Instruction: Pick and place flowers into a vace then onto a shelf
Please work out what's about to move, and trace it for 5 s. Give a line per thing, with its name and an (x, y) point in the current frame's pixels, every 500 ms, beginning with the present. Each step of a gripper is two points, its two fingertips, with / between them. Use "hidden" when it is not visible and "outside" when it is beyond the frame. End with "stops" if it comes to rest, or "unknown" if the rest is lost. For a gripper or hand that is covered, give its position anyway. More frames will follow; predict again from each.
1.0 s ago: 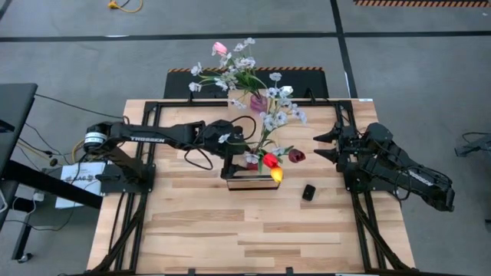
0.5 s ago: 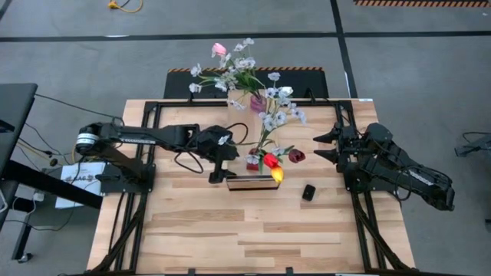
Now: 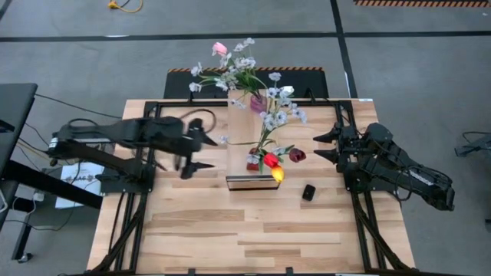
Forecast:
robot's left gripper: (219, 146)/(216, 166) (200, 142)/(197, 162) (197, 155)/(193, 173) (194, 160)/(191, 177) stops
robot's right gripper: (313, 150)/(312, 139) (313, 150)/(312, 138) (313, 152)/(313, 142) (306, 164)/(305, 152) (311, 185)/(305, 173) stops

